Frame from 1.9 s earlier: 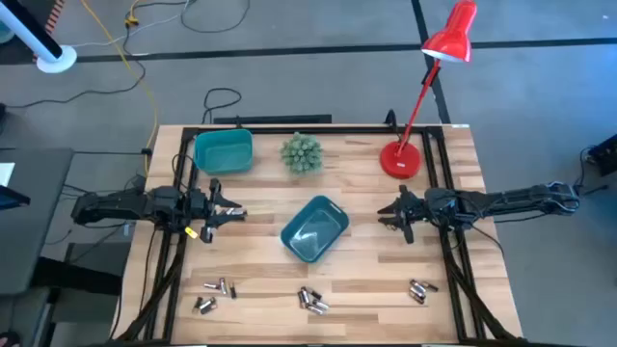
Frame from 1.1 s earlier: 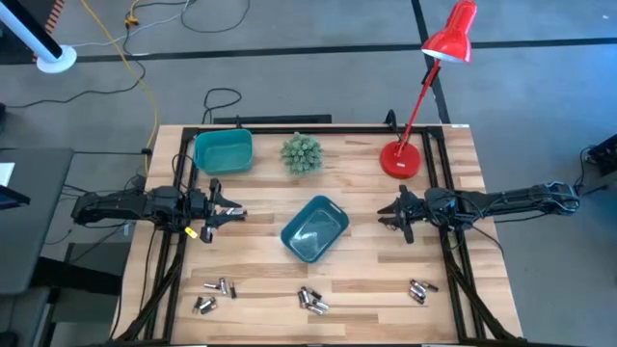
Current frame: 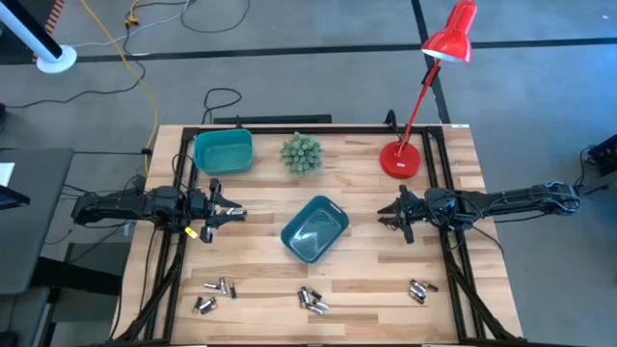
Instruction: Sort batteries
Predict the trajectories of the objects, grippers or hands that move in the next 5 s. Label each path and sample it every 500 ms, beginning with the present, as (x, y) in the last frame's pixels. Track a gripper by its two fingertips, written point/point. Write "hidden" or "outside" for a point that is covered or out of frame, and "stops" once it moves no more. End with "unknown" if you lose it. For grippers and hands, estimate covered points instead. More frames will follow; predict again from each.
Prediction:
robot's right gripper: (379, 221)/(378, 213) (379, 221)/(378, 213) (379, 221)/(378, 213) (379, 221)/(378, 213) (379, 221)/(378, 213) (379, 221)/(378, 213) (379, 221)/(378, 213) (376, 214)/(375, 206) (375, 205)/(375, 196) (342, 203)/(347, 196) (326, 207)/(334, 198)

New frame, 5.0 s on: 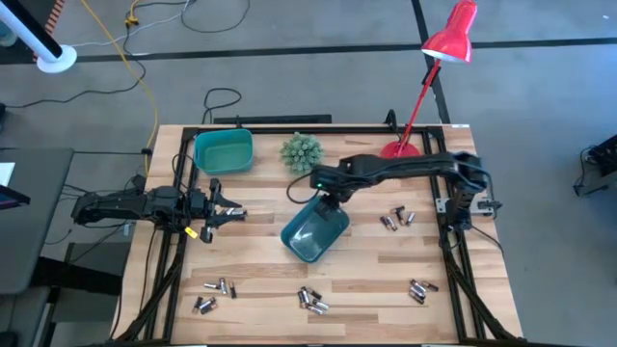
dark blue bin: (314, 228) (328, 223) (342, 217) (354, 216) (352, 221) stops
robot's left gripper: (242, 208)/(241, 217) (242, 208)/(241, 217) (242, 208)/(241, 217) (242, 208)/(241, 217) (242, 208)/(241, 217) (242, 208)/(241, 217) (242, 208)/(241, 217) (242, 208)/(241, 217) (242, 208)/(241, 217) (240, 202)/(239, 210) (240, 187)/(242, 194)
robot's right gripper: (326, 207)/(334, 198) (333, 215)/(338, 206) (351, 196)/(351, 196) (355, 195)/(355, 195) (352, 197)/(352, 197) (352, 198)/(352, 195) (353, 198)/(352, 192) (356, 192)/(359, 181) (357, 186)/(364, 178) (379, 215)/(386, 209) (395, 219)/(403, 213)

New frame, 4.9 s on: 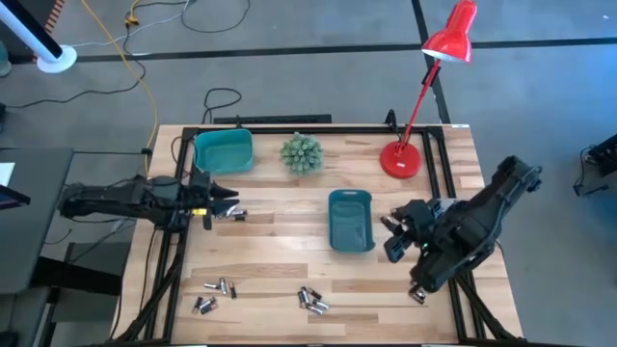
teal bin: (224, 151) (224, 151) (224, 151) (224, 151) (224, 151) (224, 151) (224, 151) (224, 152) (225, 153) (235, 162) (269, 200)
robot's left gripper: (239, 192)/(240, 198) (247, 169)/(252, 176) (247, 157)/(252, 163) (235, 142)/(242, 151) (228, 132)/(233, 140) (232, 124)/(236, 131) (229, 131)/(231, 137) (226, 142)/(227, 143) (216, 140)/(216, 140) (221, 152)/(221, 152) (253, 201)/(253, 201)
robot's right gripper: (388, 219)/(396, 213) (402, 223)/(407, 218) (407, 218)/(409, 213) (403, 210)/(407, 206) (402, 196)/(406, 194) stops

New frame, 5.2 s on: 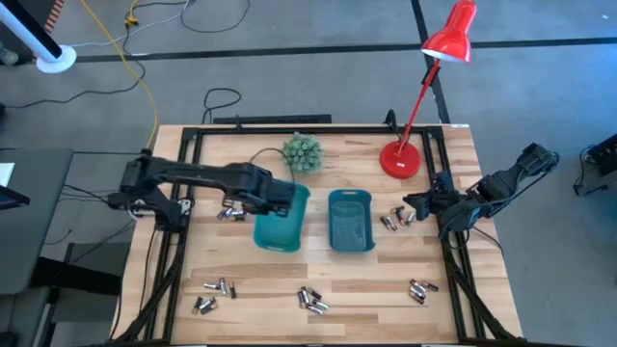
teal bin: (281, 216) (289, 232) (286, 217) stops
robot's left gripper: (263, 209)/(263, 209) (273, 224)/(273, 224) (270, 215)/(270, 215) (269, 215)/(269, 215) (268, 216)/(272, 216) (263, 211)/(269, 211) (261, 205)/(265, 206) (266, 211)/(268, 216) (255, 216)/(255, 222) (245, 214)/(245, 219) (245, 212)/(245, 217)
robot's right gripper: (403, 199)/(408, 197) (403, 203)/(407, 200) (403, 203)/(407, 200) (403, 203)/(407, 200) (403, 203)/(407, 200) (403, 203)/(407, 200) (403, 202)/(408, 199) (388, 194)/(391, 188) (376, 187)/(381, 180) (396, 196)/(401, 188) (393, 202)/(394, 194)

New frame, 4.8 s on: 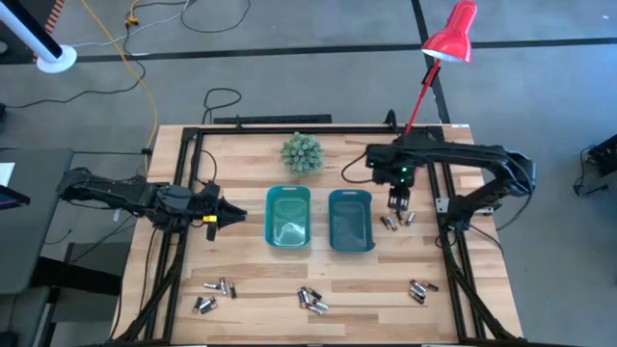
black battery: (397, 210) (397, 210) (397, 210) hidden hidden hidden hidden (402, 214) (388, 209) (368, 214) (351, 230)
robot's right gripper: (399, 200)/(400, 191) (404, 207)/(405, 199) (405, 209)/(404, 201) (402, 214)/(401, 206) (399, 210)/(399, 207) (398, 210)/(398, 207) (398, 210)/(397, 207) (404, 204)/(404, 203) (391, 186)/(392, 186) (361, 203)/(361, 202) (353, 219)/(354, 217)

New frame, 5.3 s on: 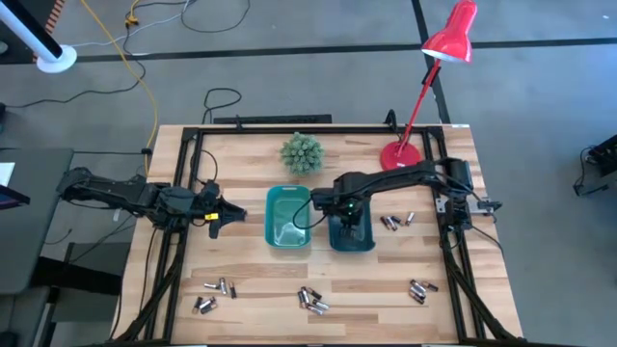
robot's left gripper: (244, 211)/(245, 215) (244, 210)/(245, 215) (244, 207)/(245, 211) (243, 204)/(246, 211) (222, 198)/(228, 202) (210, 201)/(216, 206) (216, 202)/(221, 208) (218, 204)/(223, 211) stops
robot's right gripper: (353, 223)/(354, 219) (350, 223)/(352, 218) (351, 223)/(352, 218) (351, 216)/(352, 211) (366, 206)/(368, 200) (383, 213)/(386, 209) stops

